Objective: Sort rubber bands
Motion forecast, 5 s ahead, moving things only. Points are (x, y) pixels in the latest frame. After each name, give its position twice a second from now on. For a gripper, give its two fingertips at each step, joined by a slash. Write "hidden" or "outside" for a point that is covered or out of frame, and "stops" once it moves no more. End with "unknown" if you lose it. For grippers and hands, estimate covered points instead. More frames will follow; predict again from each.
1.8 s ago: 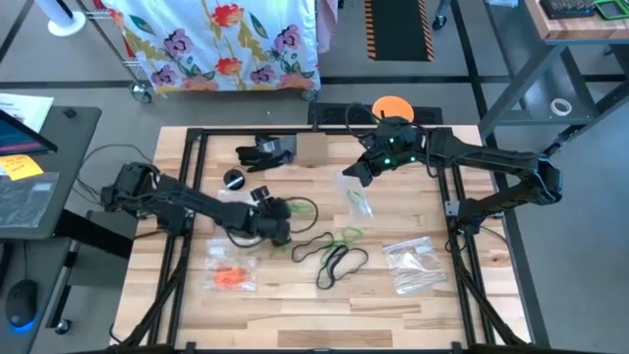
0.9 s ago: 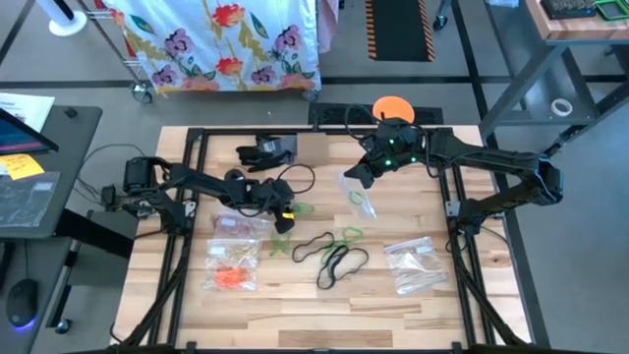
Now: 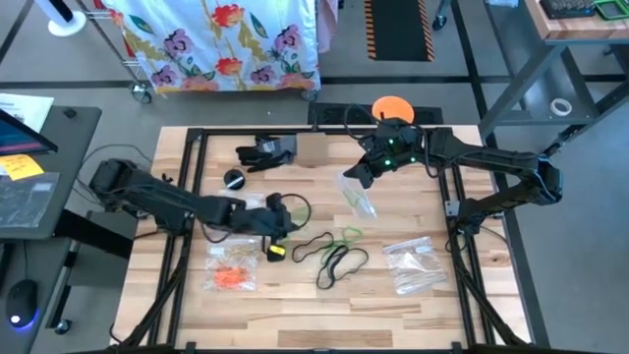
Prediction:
clear zip bag: (357, 197) (348, 215) (342, 220) (335, 225) (325, 221) (323, 220) (319, 210) (314, 199) (317, 193) (328, 193) (330, 191)
green rubber band: (352, 198) (345, 216) (342, 222) (340, 228) (328, 232) (323, 228) (317, 216) (310, 204) (312, 198) (322, 202) (323, 202)
green rubber band: (296, 223) (316, 223) (318, 222) (320, 220) (316, 219) hidden hidden hidden (293, 232) stops
robot's left gripper: (299, 228)/(299, 228) (320, 215)/(320, 215) (321, 209)/(321, 209) (328, 212)/(328, 212) (324, 209)/(324, 209) (325, 209)/(326, 211) (325, 209)/(328, 221) (302, 219)/(305, 233) (283, 215)/(287, 228) (276, 213)/(279, 224) (290, 225)/(291, 236)
robot's right gripper: (344, 175)/(344, 175) (332, 193)/(332, 193) (318, 202)/(318, 202) (316, 207)/(316, 207) (314, 208)/(314, 208) (314, 210)/(314, 210) (313, 210)/(313, 210) (314, 207)/(314, 207) (332, 187)/(332, 187) (338, 180)/(338, 180) (338, 180)/(338, 180)

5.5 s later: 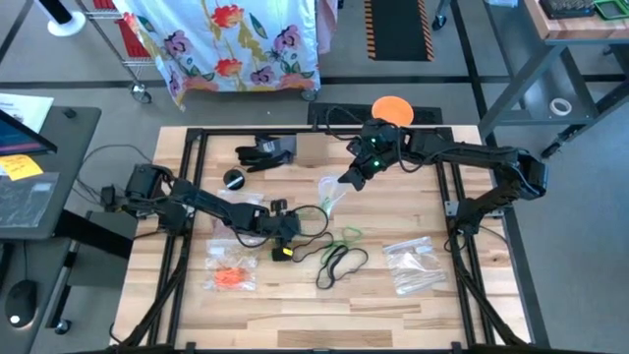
clear zip bag: (332, 194) (331, 201) (331, 205) stops
green rubber band: (294, 232) (315, 222) (324, 203) (330, 200) (334, 201) (330, 201) (327, 202) stops
green rubber band: hidden (283, 243) (283, 243) (283, 243) (283, 243) (283, 243) (283, 243) (284, 244) (291, 245) (320, 210) (328, 205)
robot's left gripper: (295, 230)/(295, 233) (312, 224)/(312, 224) (323, 192)/(323, 192) (332, 195)/(332, 195) (334, 193)/(335, 198) (308, 191)/(311, 202) (280, 229)/(283, 237) (279, 235)/(282, 242) (291, 238)/(291, 238) (323, 199)/(323, 199) (335, 196)/(335, 196)

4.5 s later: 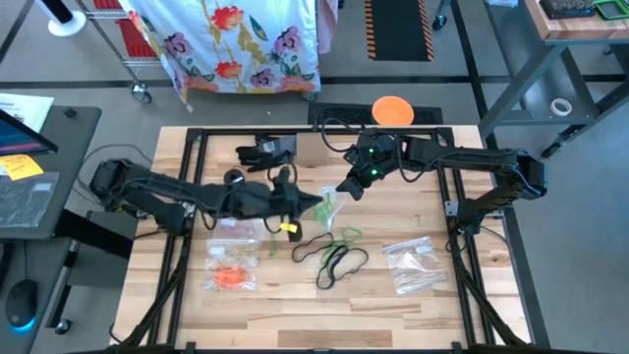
green rubber band: (272, 245) (272, 245) (272, 245) (272, 245) hidden hidden hidden hidden (328, 208) stops
robot's left gripper: (323, 199)/(323, 199) (335, 196)/(335, 196) (334, 192)/(334, 194) (324, 190)/(326, 198) (279, 235)/(281, 243) (270, 245)/(273, 252) (272, 249)/(272, 249) (318, 225)/(318, 225) (330, 204)/(330, 204) (330, 205)/(330, 205) (332, 197)/(333, 204)

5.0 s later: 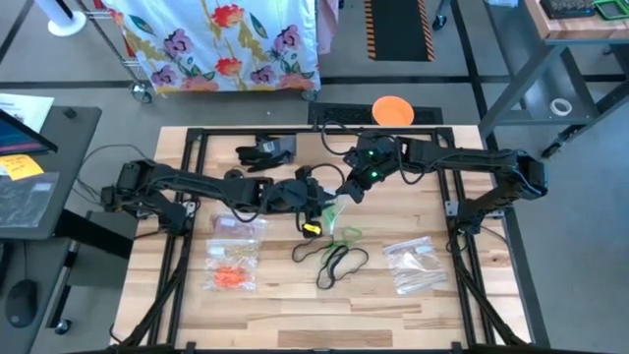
green rubber band: hidden hidden (303, 210) (303, 210) (302, 209) (307, 211) (319, 210) (326, 205) stops
robot's left gripper: (332, 197)/(333, 204) (315, 204)/(316, 215) (290, 207)/(293, 216) (295, 207)/(298, 215) (295, 210)/(296, 212) (297, 211)/(297, 211) (315, 220)/(315, 220) (325, 203)/(325, 203) (325, 202)/(325, 203) (323, 195)/(326, 209) (301, 206)/(303, 220)

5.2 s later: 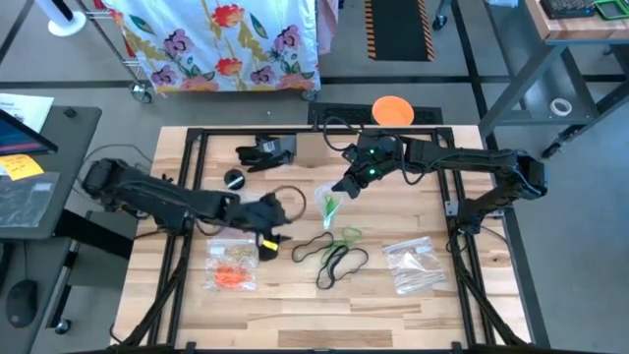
green rubber band: (333, 251) (333, 251) (333, 251) (333, 251) (333, 251) (334, 249) (329, 246) (321, 244) (326, 237) (329, 206) (330, 200)
robot's left gripper: (291, 223)/(291, 237) (317, 257)/(313, 270) (323, 253)/(318, 267) (325, 257)/(320, 270) (323, 255)/(318, 267) (319, 258)/(319, 259) (312, 254)/(312, 254) (301, 249)/(301, 249) (320, 239)/(320, 239) (327, 205)/(327, 205) (327, 201)/(327, 201)

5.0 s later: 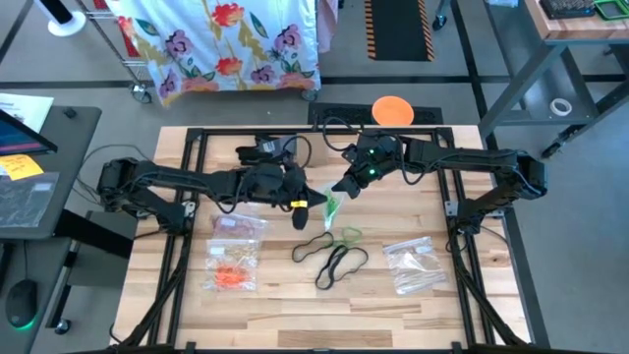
clear zip bag: (331, 204) (331, 204) (331, 204) (331, 203) (330, 203) (333, 193) (334, 187) (332, 197) (331, 203) stops
green rubber band: (331, 208) (332, 208) (332, 208) (332, 208) (331, 207) (337, 198) (340, 186) (333, 201) (330, 209) stops
green rubber band: (331, 206) (332, 206) (332, 206) (332, 205) (331, 205) (337, 196) (340, 184) (333, 199) (330, 207) stops
green rubber band: (332, 204) (333, 204) (333, 204) (333, 204) (332, 204) (338, 195) (341, 183) (334, 198) (331, 206) stops
green rubber band: (333, 203) (334, 203) (334, 203) (334, 203) (333, 203) (338, 194) (341, 182) (335, 197) (332, 205) stops
green rubber band: (331, 205) (331, 205) (331, 205) (331, 205) (330, 205) (336, 196) (339, 184) (332, 199) (329, 207) stops
green rubber band: (330, 200) (331, 202) (332, 203) (332, 202) (331, 202) (337, 194) (340, 182) (333, 196) (330, 204) stops
green rubber band: (351, 235) (351, 235) (351, 235) (351, 235) (351, 235) (351, 235) (351, 235) (344, 245) (332, 248) (326, 228) (332, 206)
robot's left gripper: (327, 201)/(327, 201) (325, 199)/(328, 206) (327, 201)/(329, 211) (317, 265)/(310, 278) (334, 255)/(332, 267) (345, 226)/(347, 236) (345, 223)/(347, 233) (343, 246)/(343, 246) (327, 247)/(327, 247) (320, 210)/(320, 210) (330, 200)/(330, 200)

